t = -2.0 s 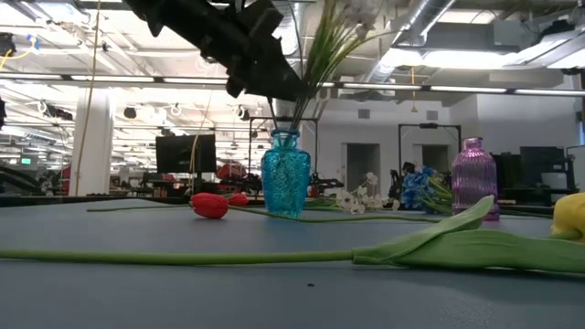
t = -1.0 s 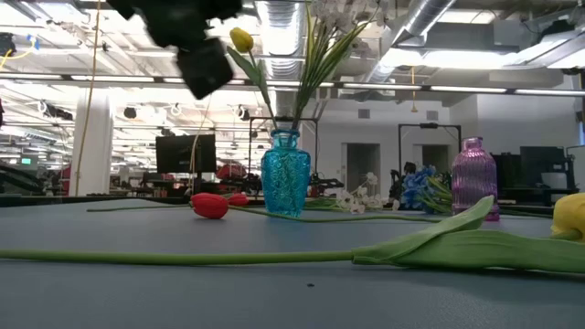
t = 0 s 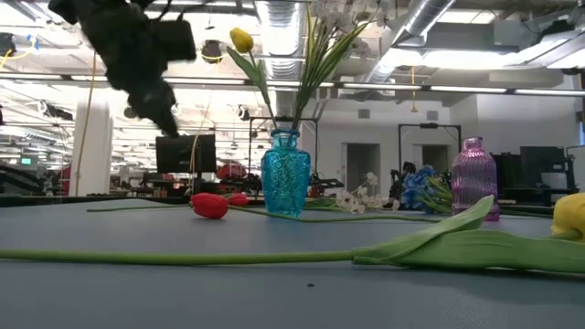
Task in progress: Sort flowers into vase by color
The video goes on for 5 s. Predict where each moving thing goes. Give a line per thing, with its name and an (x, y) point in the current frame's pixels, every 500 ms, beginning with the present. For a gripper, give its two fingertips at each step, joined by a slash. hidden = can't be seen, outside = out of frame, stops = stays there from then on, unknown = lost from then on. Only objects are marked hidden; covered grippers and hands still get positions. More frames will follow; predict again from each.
white flower bunch with grassy leaves: (336, 202) (336, 202) (336, 202) (336, 202) (336, 202) (336, 202) (336, 202) (336, 202) (333, 176) (329, 151) hidden
robot's left gripper: (178, 133)/(174, 123) (173, 102)/(155, 87) (170, 92)/(148, 76) (170, 101)/(153, 86) (209, 132)/(208, 126) (230, 148)/(237, 142) (274, 180)/(276, 178) (264, 208)/(263, 208) (261, 210)/(261, 210) (271, 144)/(271, 144) (258, 38)/(258, 38)
robot's right gripper: outside outside/(388, 37) (325, 126)/(317, 150) (441, 39)/(417, 75) outside outside outside outside outside outside outside

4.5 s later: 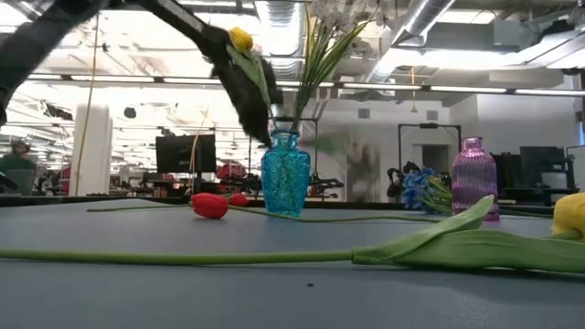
robot's left gripper: (271, 144)/(271, 144) (258, 38)/(258, 38) outside outside outside outside outside outside outside outside outside

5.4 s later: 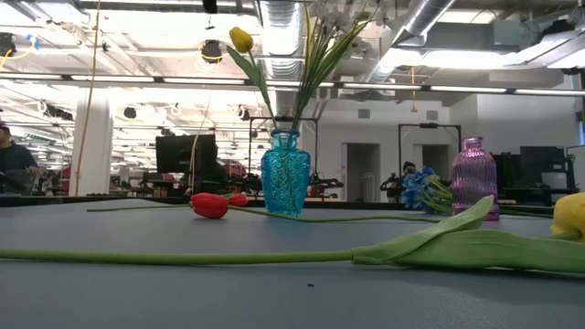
white flower bunch with grassy leaves: (261, 5) (274, 31) (273, 51) (265, 61) (256, 69) (258, 64) (265, 62) (268, 66) (271, 69) (278, 76) (269, 91)
yellow tulip: (265, 97) (265, 97) (265, 97) (264, 94) (263, 90) (265, 96) (265, 96) (265, 94) (264, 91) (264, 90) (264, 81)
robot's left gripper: outside (277, 32)/(277, 32) (273, 50)/(273, 50) (269, 75)/(269, 75) (257, 51)/(257, 51) (261, 55)/(261, 55) (272, 60)/(272, 60) (277, 64)/(277, 64) (277, 70)/(277, 70) (283, 82)/(283, 80) (281, 98)/(277, 86)

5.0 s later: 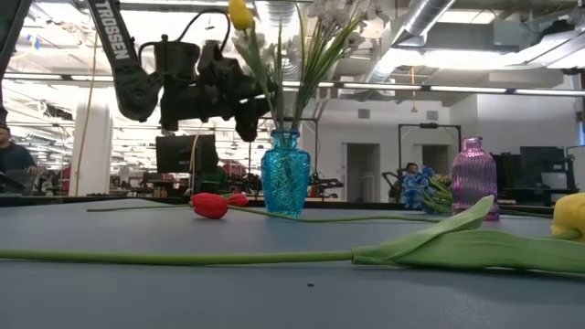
robot's left gripper: (281, 98)/(277, 86) (276, 103)/(268, 85) (278, 101)/(269, 82) (252, 121)/(246, 107) (201, 113)/(195, 106) (195, 36)/(188, 23) outside outside (334, 94)/(340, 50) (340, 231)/(362, 243) (303, 296)/(311, 309)

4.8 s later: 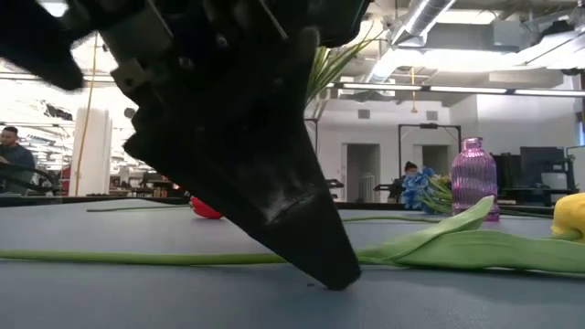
yellow tulip: (375, 247) (360, 203) (338, 33) hidden hidden hidden hidden hidden hidden hidden (297, 2)
robot's left gripper: (323, 277)/(340, 302) (308, 274)/(308, 275) outside outside outside outside outside outside outside outside outside

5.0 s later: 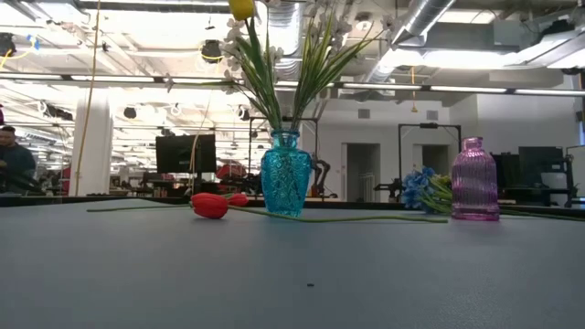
yellow tulip: (297, 2) (295, 9) (297, 15) (303, 23) (301, 45) (300, 64) (296, 71) (294, 83) (294, 87) (296, 94) (301, 97)
robot's left gripper: outside outside outside outside outside outside (216, 7)/outside (216, 7)/outside (215, 6)/outside (215, 4)/outside outside
robot's right gripper: outside outside outside outside (303, 8)/(303, 9) (300, 38)/(300, 39) (296, 44)/(296, 46) (293, 62)/(294, 63) (292, 62)/(295, 68) (299, 45)/(305, 65) (323, 23)/(329, 43)

